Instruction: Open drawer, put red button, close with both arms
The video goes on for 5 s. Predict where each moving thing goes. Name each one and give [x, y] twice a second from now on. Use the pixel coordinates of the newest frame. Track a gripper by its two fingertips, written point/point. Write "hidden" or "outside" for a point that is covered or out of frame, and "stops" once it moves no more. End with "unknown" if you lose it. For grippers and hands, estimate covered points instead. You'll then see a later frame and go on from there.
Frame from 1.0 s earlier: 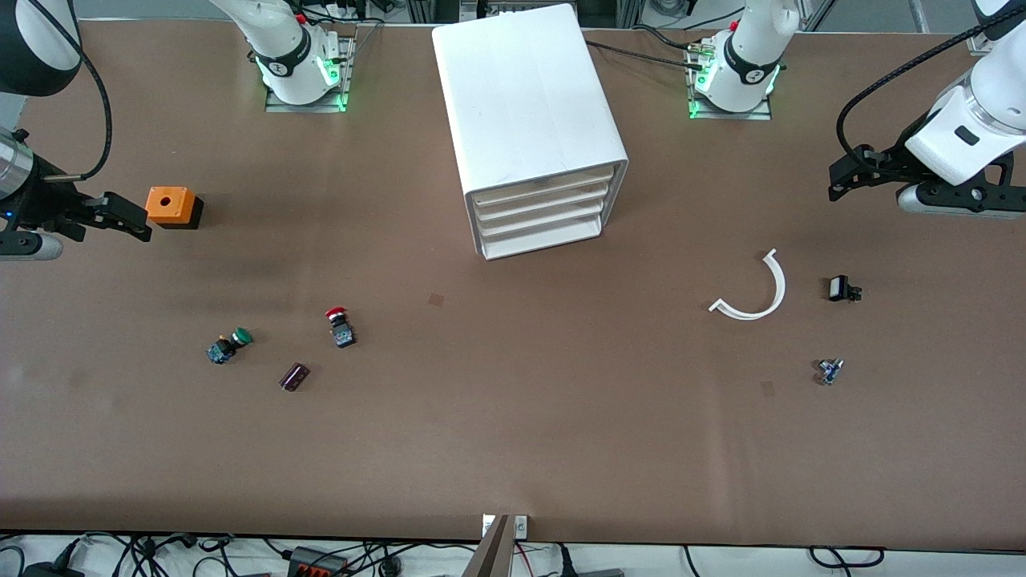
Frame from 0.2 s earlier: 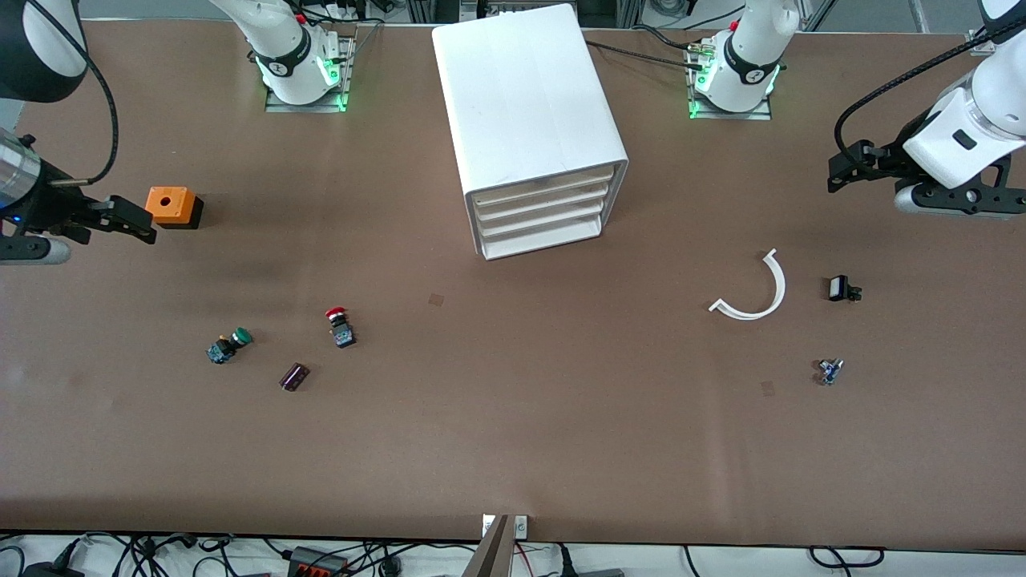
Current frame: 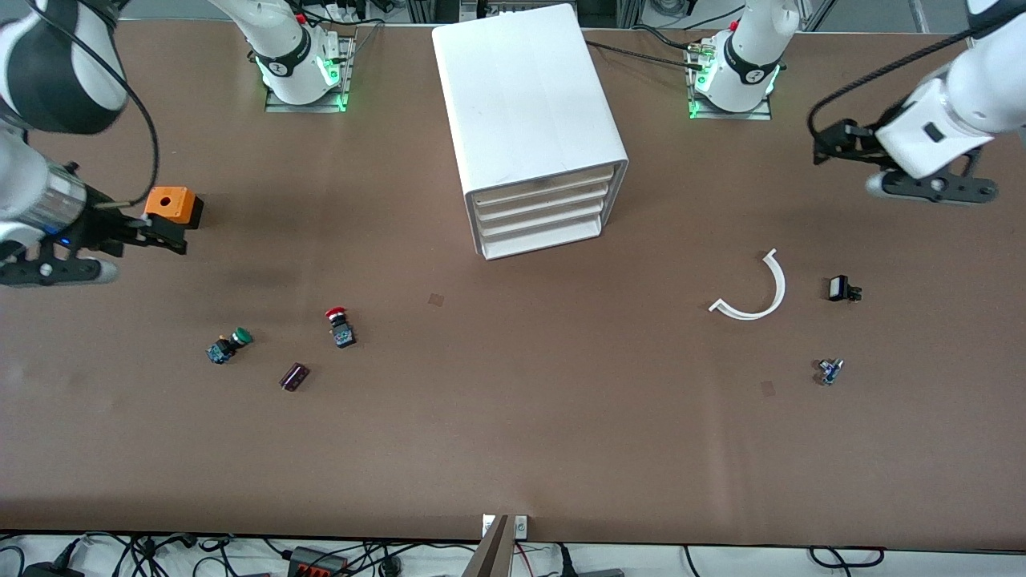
white plastic drawer: [534, 151] [534, 151] [534, 151] [534, 151] [534, 152] [535, 154] [535, 155] [544, 178] [554, 204] [564, 229] [564, 231]
robot's left gripper: [817, 159]/[878, 165] [739, 135]/[790, 151] [659, 213]/[697, 232] [602, 237]/[622, 262] [570, 209]/[581, 232] [560, 199]/[566, 212] [563, 207]/[564, 212] [602, 272]/[604, 277] [608, 284]/[616, 303] [663, 274]/[695, 299] [716, 287]/[769, 304]
robot's right gripper: [121, 251]/[179, 249] [235, 308]/[285, 299] [305, 333]/[348, 321] [318, 334]/[358, 320] [320, 335]/[360, 321] [331, 332]/[352, 325] [333, 347]/[352, 340] [364, 357]/[384, 347] [459, 324]/[479, 309] [523, 278]/[543, 264] [549, 255]/[568, 244]

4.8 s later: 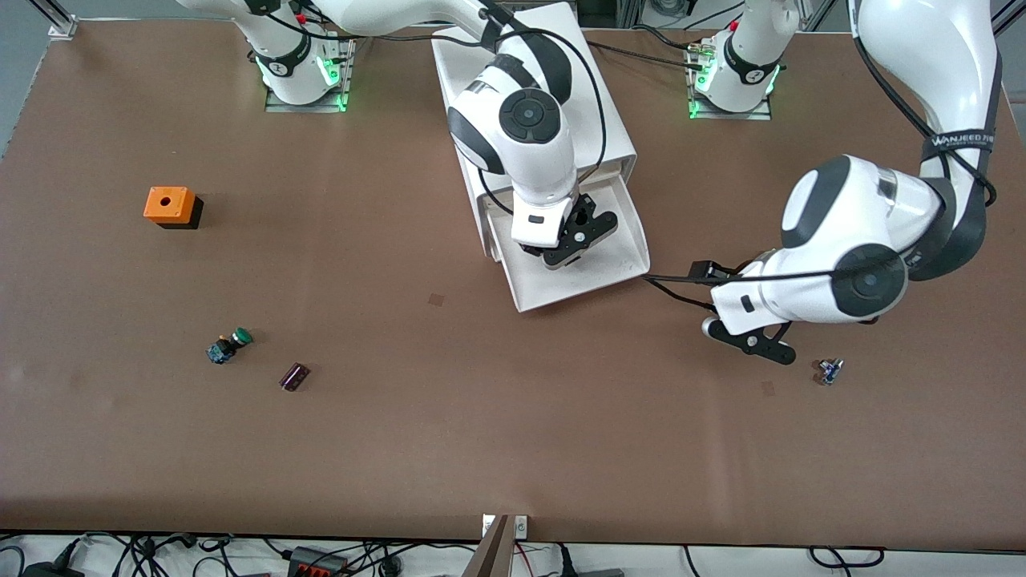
red push button: hidden hidden hidden [559, 250] [559, 250] [548, 222] hidden hidden hidden hidden hidden
white plastic drawer: [564, 231] [564, 231] [564, 231] [564, 231] [564, 231] [553, 199] [541, 163] [538, 153] stops
robot's left gripper: [697, 278]/[745, 297] [744, 303]/[799, 317] [738, 304]/[793, 318] [698, 344]/[750, 344] [599, 342]/[643, 332] [554, 276]/[597, 266] [537, 225]/[579, 217] [540, 222]/[583, 212] [624, 274]/[675, 266] [762, 274]/[823, 274] [846, 236]/[910, 242]
robot's right gripper: [550, 254]/[569, 242] [547, 257]/[565, 247] [542, 262]/[584, 245] [445, 316]/[499, 310] [310, 353]/[363, 352] [214, 353]/[270, 352] [127, 323]/[187, 324] [66, 276]/[130, 276] [77, 250]/[139, 250] [78, 219]/[140, 219] [81, 217]/[142, 218]

